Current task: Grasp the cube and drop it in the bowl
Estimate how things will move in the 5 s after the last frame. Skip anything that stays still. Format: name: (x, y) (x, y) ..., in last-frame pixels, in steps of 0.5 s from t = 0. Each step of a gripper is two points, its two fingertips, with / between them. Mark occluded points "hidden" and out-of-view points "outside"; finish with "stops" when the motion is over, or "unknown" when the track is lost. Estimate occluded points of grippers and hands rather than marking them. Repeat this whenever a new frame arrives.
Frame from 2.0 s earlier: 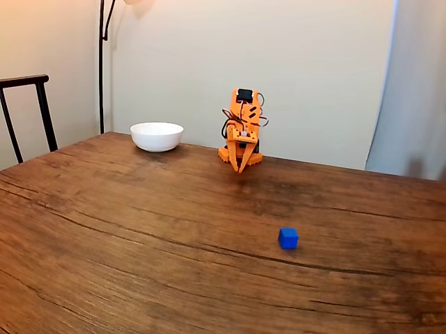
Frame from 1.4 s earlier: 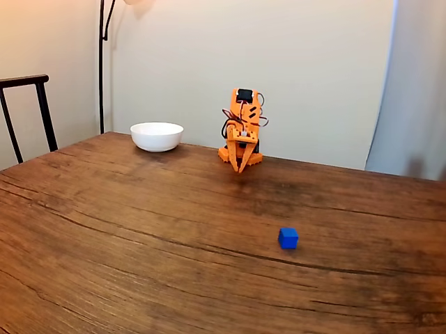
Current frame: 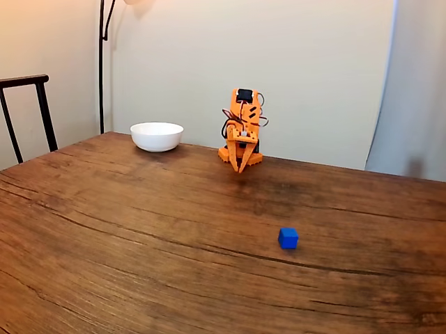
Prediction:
gripper: (240, 168)/(240, 168) (240, 168)/(240, 168) (240, 168)/(240, 168) (240, 168)/(240, 168) (241, 163)/(241, 163) (243, 139)/(243, 139) (240, 122)/(240, 122) (247, 140)/(247, 140) (260, 159)/(260, 159) (274, 174)/(274, 174) (289, 197)/(274, 199)

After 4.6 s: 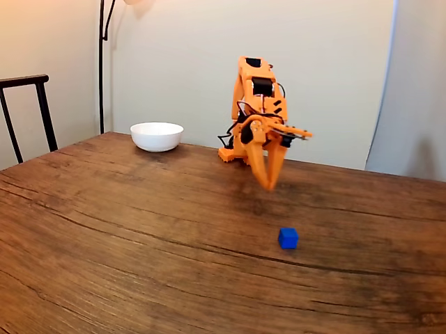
blue cube: (288, 238) (288, 238) (288, 238) (288, 238) (288, 238) (289, 238) (292, 237) (297, 236) (294, 225) (259, 174) (216, 107)
gripper: (278, 174)/(278, 174) (290, 196)/(271, 199) (311, 211)/(264, 218) (318, 220)/(270, 229) (317, 225)/(269, 232) (318, 227)/(293, 232) (314, 228)/(295, 231) (313, 228)/(302, 230) (313, 221)/(301, 222) (271, 159)/(259, 161) (221, 96)/(212, 99)

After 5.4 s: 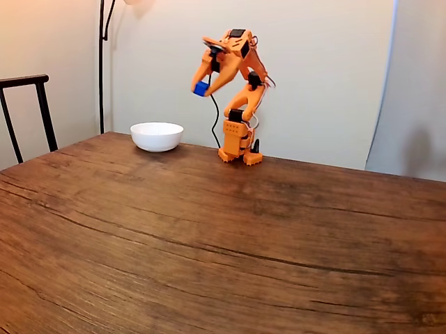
blue cube: (201, 88) (184, 97) (169, 109) (158, 125) hidden hidden hidden hidden hidden hidden hidden
gripper: (199, 79)/(194, 82) (170, 85)/(171, 88) (156, 104)/(160, 106) (142, 119)/(150, 122) (143, 111)/(155, 115) (169, 82)/(170, 85) (209, 91)/(204, 93) (234, 104)/(233, 104) (238, 128)/(238, 128) (234, 158)/(234, 158) (234, 167)/(234, 167)

